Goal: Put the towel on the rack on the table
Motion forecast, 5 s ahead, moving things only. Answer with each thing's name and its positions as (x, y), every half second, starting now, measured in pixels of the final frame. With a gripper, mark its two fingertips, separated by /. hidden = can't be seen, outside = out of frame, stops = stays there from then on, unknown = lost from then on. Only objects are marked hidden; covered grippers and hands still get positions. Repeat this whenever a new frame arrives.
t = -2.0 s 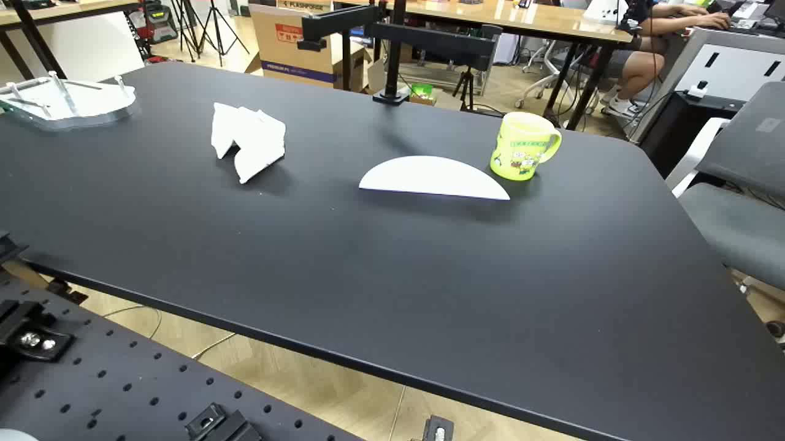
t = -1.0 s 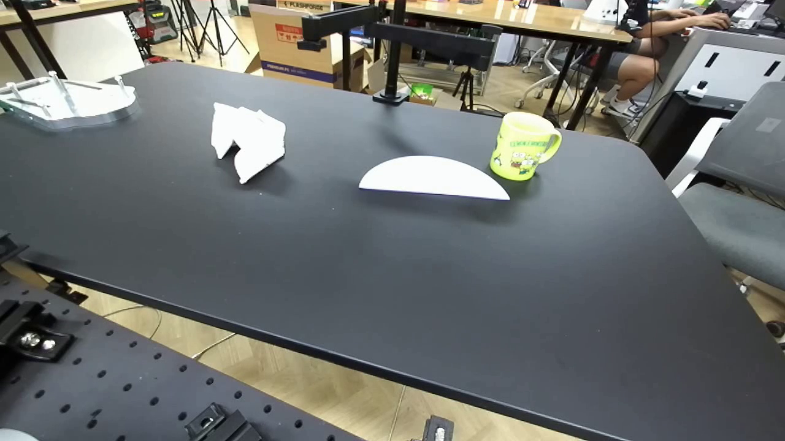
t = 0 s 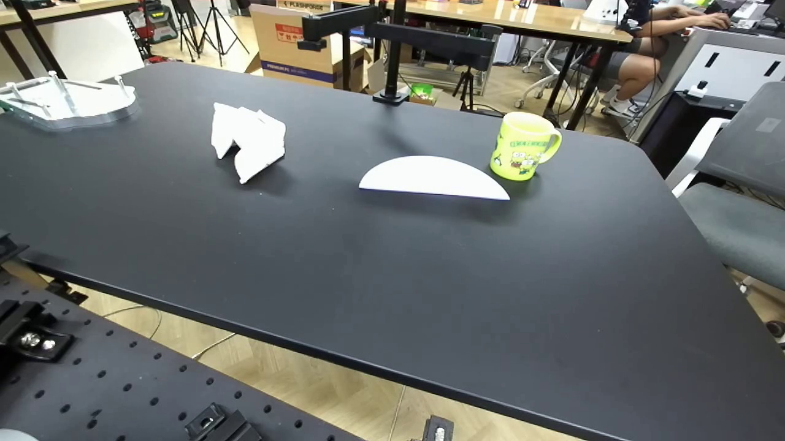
white towel: (249, 141) (249, 141) (249, 141) (249, 141) (249, 141) (249, 141) (250, 143) (230, 101) (231, 43) (247, 16) (282, 12)
black robot gripper: outside (208, 24)/(255, 33) (202, 77)/(248, 77) (207, 90)/(248, 95) (212, 103)/(249, 112) (218, 113)/(246, 123) (229, 118)/(238, 121) (207, 58)/(215, 62) outside outside outside

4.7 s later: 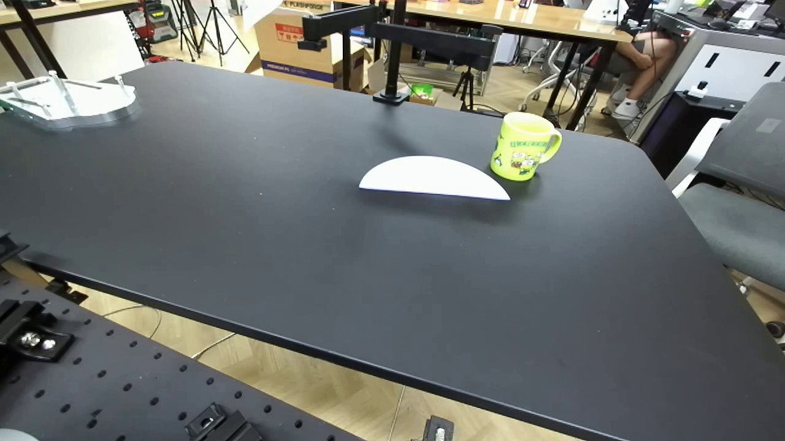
white towel: (260, 7) (301, 15) (308, 22) (312, 28) (312, 32) (306, 29) (307, 28) (309, 28) (310, 29) (310, 29) (310, 65)

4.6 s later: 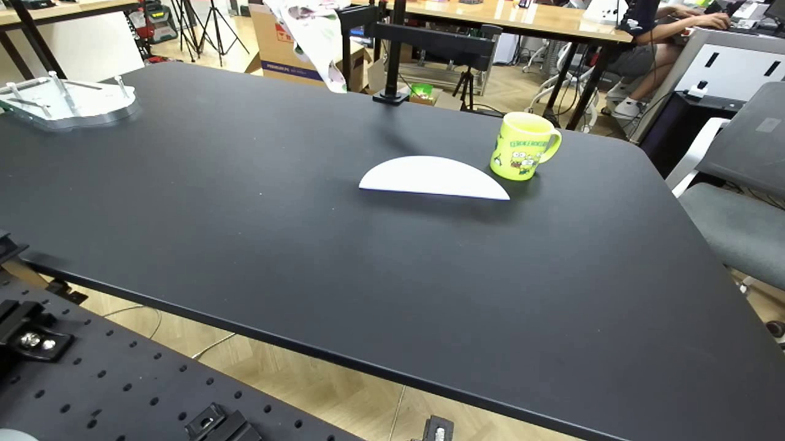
white towel: (310, 29) (310, 74) (310, 119) (310, 160) stops
black robot gripper: outside outside outside outside (220, 49)/(258, 51) (221, 96)/(250, 104) (238, 111)/(264, 123) (256, 124)/(279, 139) (269, 135)/(295, 156) (281, 145)/(311, 172) (300, 150)/(320, 169)

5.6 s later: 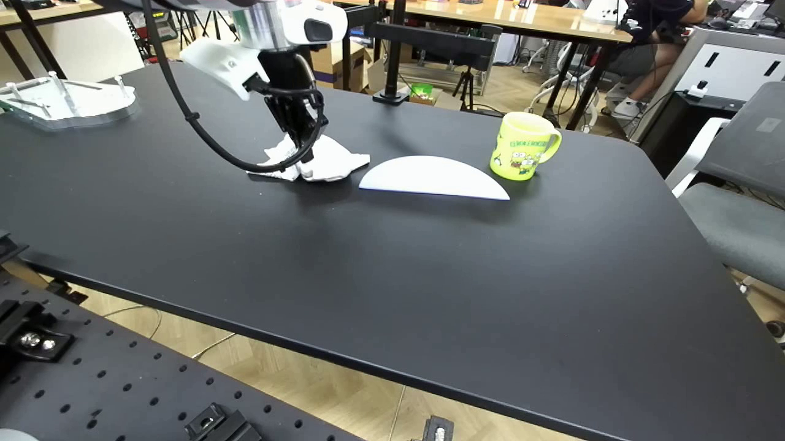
white towel: (310, 159) (281, 126) (252, 93) (269, 56) (294, 20) hidden (342, 5) (345, 16) (336, 30) (323, 36) (318, 37)
black robot gripper: (303, 156)/(308, 162) (266, 92)/(271, 97) (228, 29)/(234, 33) outside outside outside outside outside outside outside outside

